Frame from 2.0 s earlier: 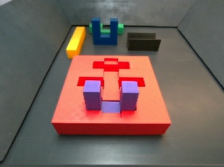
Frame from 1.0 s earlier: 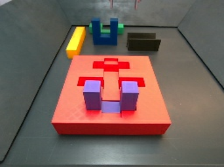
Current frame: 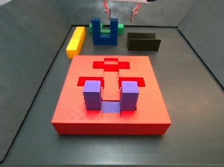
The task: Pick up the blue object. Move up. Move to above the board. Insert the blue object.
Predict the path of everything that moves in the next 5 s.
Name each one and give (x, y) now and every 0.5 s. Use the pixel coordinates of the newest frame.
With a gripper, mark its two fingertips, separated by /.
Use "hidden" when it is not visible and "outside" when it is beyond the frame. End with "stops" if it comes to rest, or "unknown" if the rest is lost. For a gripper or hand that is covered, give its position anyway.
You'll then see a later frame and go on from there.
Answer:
blue U-shaped block: (105, 32) (105, 32) (105, 32) (107, 31) (106, 30) (107, 30) (107, 22) hidden hidden hidden hidden
gripper: (131, 20)/(109, 19) (129, 24)/(108, 22) (127, 27)/(106, 25) (121, 25)/(112, 24) (120, 25)/(111, 24) (121, 25)/(111, 24) (122, 21)/(113, 20) outside outside outside outside

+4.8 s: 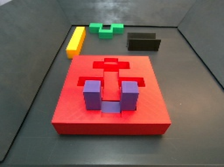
blue U-shaped block: hidden hidden (101, 3) (115, 3) (125, 4) (129, 8) (127, 17) (120, 29) (117, 39) (116, 44) (115, 47)
gripper: outside outside outside outside outside outside (149, 5)/(131, 5) (139, 23)/(123, 23) (140, 27)/(124, 28) (138, 37)/(123, 37) (137, 37)/(122, 37)

